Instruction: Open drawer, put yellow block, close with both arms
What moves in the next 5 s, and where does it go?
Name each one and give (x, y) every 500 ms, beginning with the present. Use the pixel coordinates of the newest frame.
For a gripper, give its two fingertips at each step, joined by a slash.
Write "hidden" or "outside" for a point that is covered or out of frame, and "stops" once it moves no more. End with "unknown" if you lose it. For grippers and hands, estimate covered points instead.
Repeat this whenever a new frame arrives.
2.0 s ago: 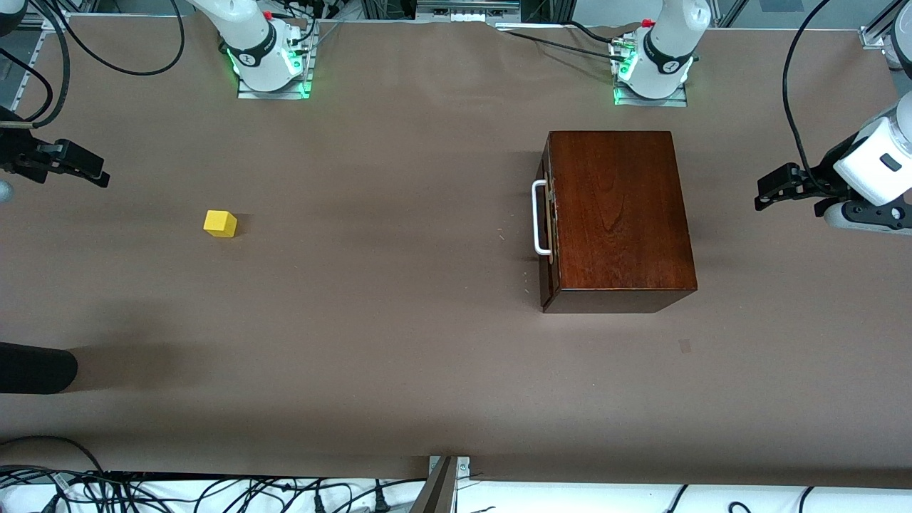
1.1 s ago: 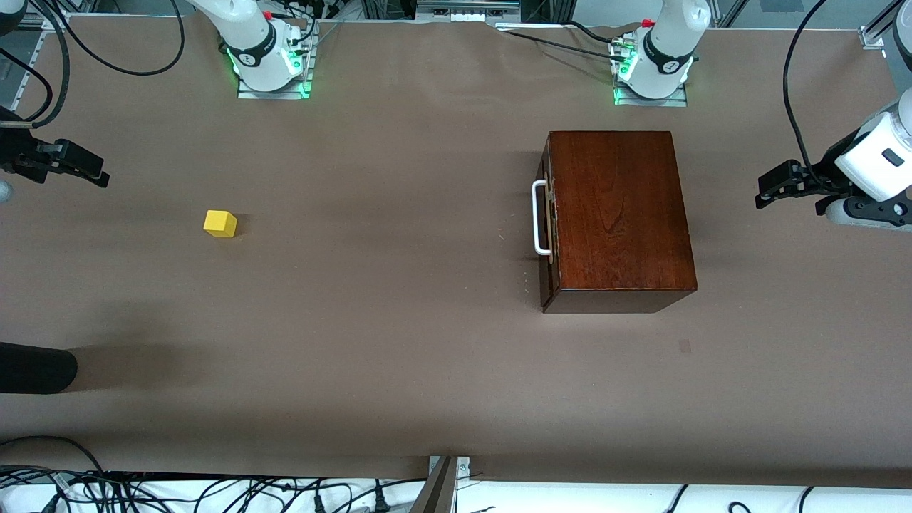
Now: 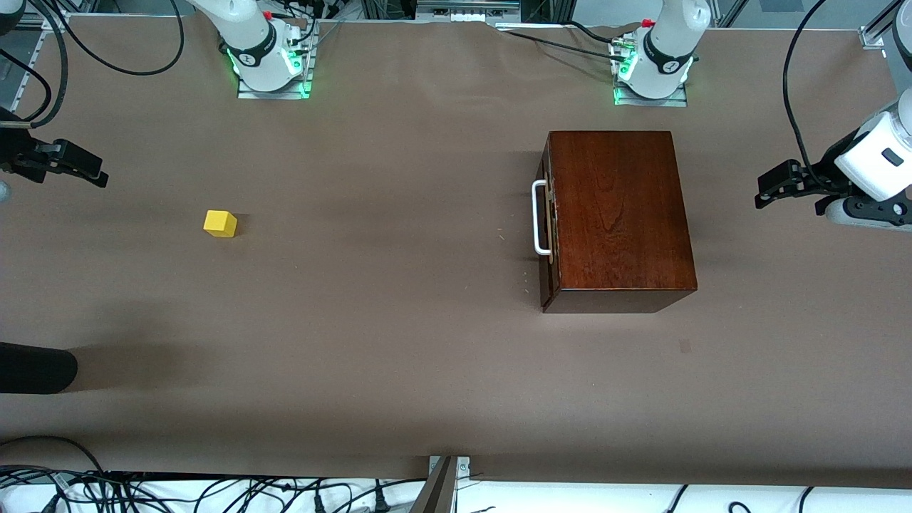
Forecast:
robot's left gripper: (759, 202)/(816, 208) (759, 202)/(815, 208) (758, 203)/(814, 209) (758, 203)/(814, 209) (731, 202)/(787, 208) (635, 193)/(689, 195) (526, 180)/(574, 178) (490, 208)/(533, 203) (497, 222)/(537, 216) (502, 233)/(541, 228) (500, 238)/(539, 233)
robot's right gripper: (45, 177)/(103, 182) (46, 177)/(103, 182) (46, 177)/(103, 182) (46, 178)/(103, 182) (46, 181)/(103, 185) (52, 191)/(109, 195) (60, 203)/(116, 207) (65, 205)/(120, 209) (66, 205)/(120, 209) (69, 207)/(123, 211) (104, 221)/(152, 225)

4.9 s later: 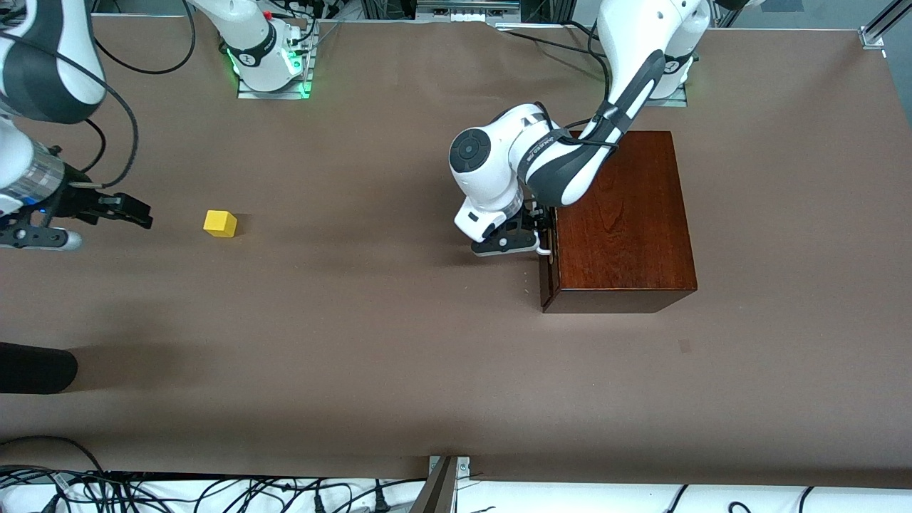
wooden drawer with white handle: (604, 219) (590, 219) (574, 219) (560, 219) (549, 219) stops
robot's left gripper: (501, 238)/(540, 232) (489, 237)/(528, 228) (462, 229)/(500, 220) (452, 230)/(490, 219) (442, 228)/(480, 217) (437, 229)/(476, 219) (436, 211)/(479, 199) (500, 212)/(549, 200) (600, 210)/(656, 205) (697, 203)/(756, 205) (739, 184)/(798, 185)
robot's right gripper: (100, 220)/(149, 224) (134, 230)/(178, 233) (159, 234)/(200, 237) (176, 236)/(215, 238) (186, 236)/(223, 236) (198, 235)/(234, 234) (203, 231)/(238, 229) (199, 229)/(234, 226) (210, 229)/(231, 228) (214, 230)/(233, 229) (201, 236)/(222, 233)

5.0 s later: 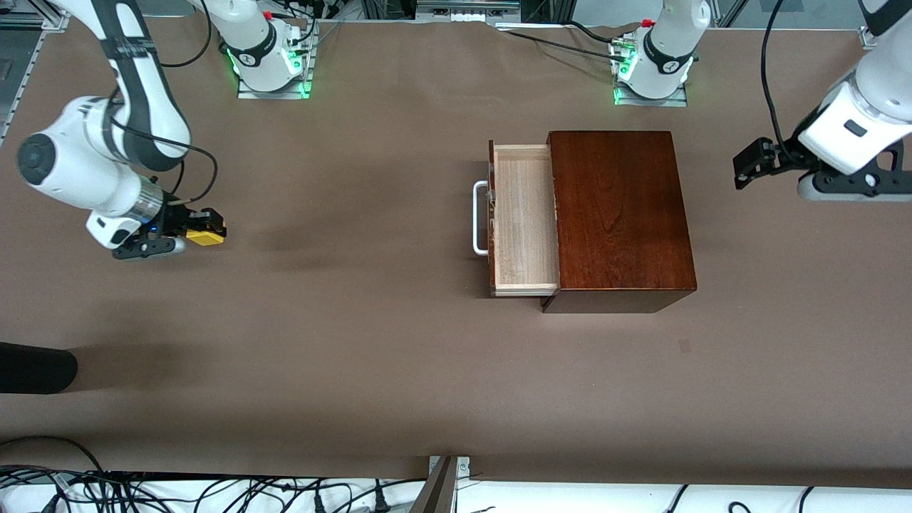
yellow block: (205, 231) (197, 240) (257, 225) (321, 209) (409, 193) (463, 187) (484, 196) (494, 194) (504, 195) (509, 200) (510, 208)
robot's left gripper: (739, 183)/(798, 183) (773, 175)/(833, 170) (780, 182)/(840, 177) (781, 183)/(841, 178) (785, 182)/(845, 177) (776, 191)/(835, 186) stops
robot's right gripper: (200, 237)/(221, 233) (190, 247)/(215, 240) (243, 237)/(269, 228) (307, 218)/(335, 208) (397, 199)/(423, 186) (451, 194)/(475, 178) (476, 209)/(493, 188) (482, 208)/(493, 185) (504, 204)/(510, 181) (512, 214)/(516, 192) (514, 223)/(515, 202)

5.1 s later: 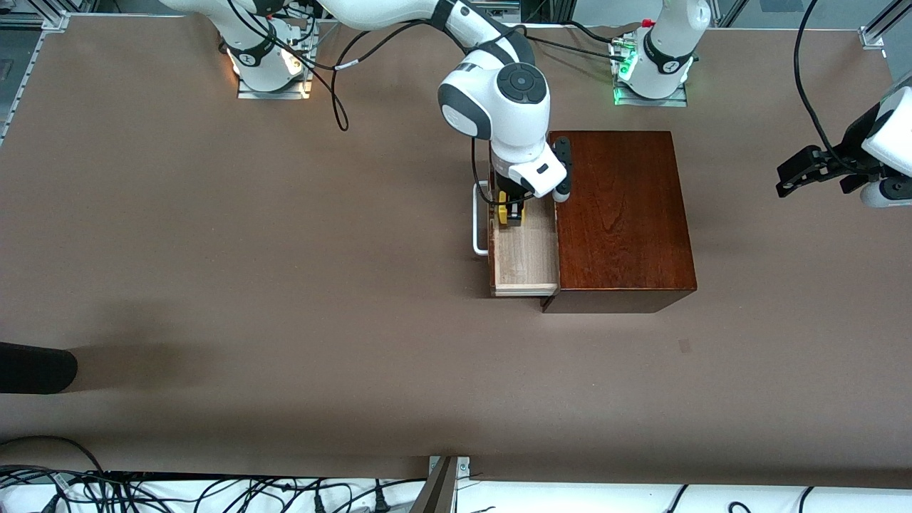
robot's left gripper: (781, 191)/(841, 186) (781, 191)/(840, 186) (781, 191)/(840, 186) (781, 191)/(840, 186) (780, 191)/(840, 186) (776, 192)/(835, 188) (768, 195)/(827, 192) (751, 203)/(807, 202) (694, 194)/(747, 196) (594, 184)/(644, 177) (494, 179)/(539, 162)
robot's right gripper: (513, 224)/(514, 203) (515, 228)/(515, 207) (517, 232)/(517, 209) (518, 224)/(519, 189) (509, 217)/(513, 180) (463, 233)/(475, 194) (415, 266)/(436, 226) (273, 288)/(316, 252) (143, 251)/(198, 229) (70, 195)/(128, 188) (46, 178)/(105, 176)

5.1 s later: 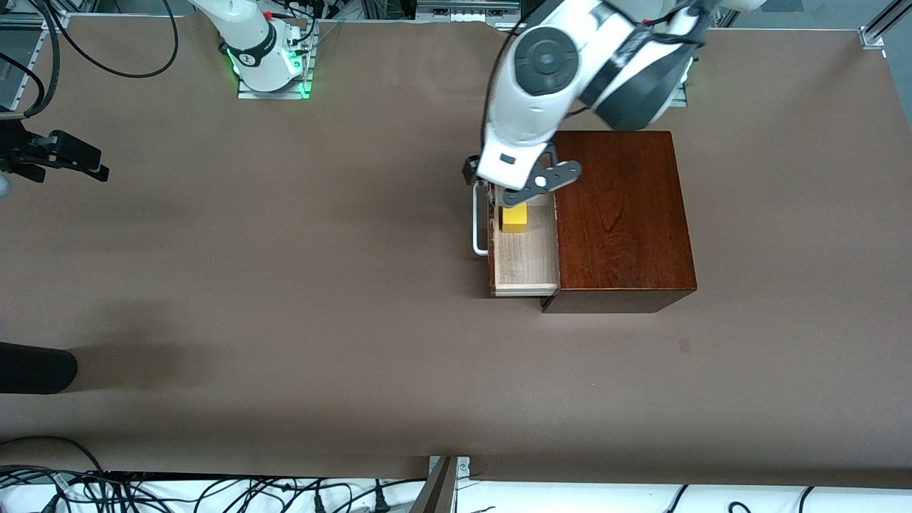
wooden drawer with white handle: (547, 219) (547, 219) (547, 219) (547, 219) (547, 219) (547, 219) (547, 219) (549, 220) (557, 221) (575, 220) (594, 220)
robot's left gripper: (481, 179)/(524, 160) (439, 198)/(474, 174) (433, 215)/(462, 188) (437, 213)/(454, 197) (456, 217)/(456, 216) (463, 224)/(464, 224) (462, 224)/(462, 224) (468, 231)/(469, 231) (472, 231)/(473, 230) (492, 229)/(492, 228) (525, 245)/(525, 244)

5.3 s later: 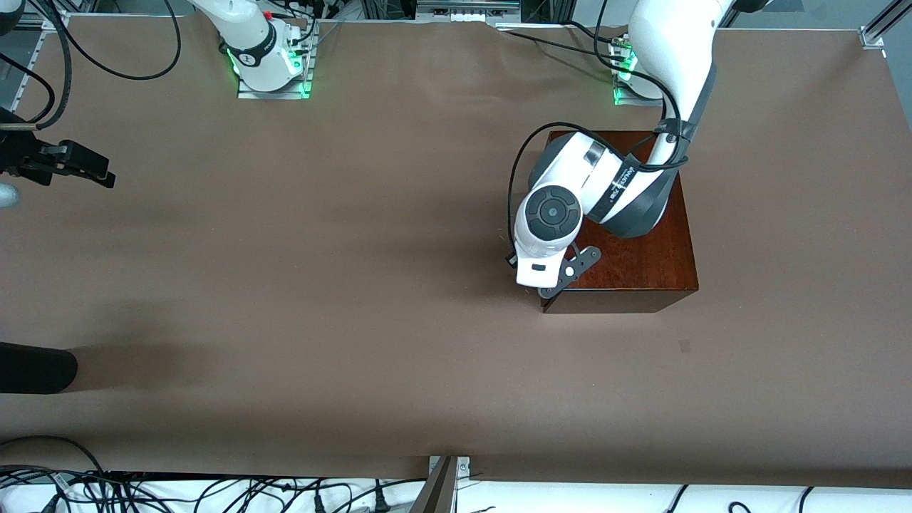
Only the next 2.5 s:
robot's left gripper: (531, 249)/(531, 249) (523, 231)/(529, 227) (535, 226)/(572, 208) (629, 191)/(684, 177) (730, 177)/(786, 174) (748, 183)/(804, 184)

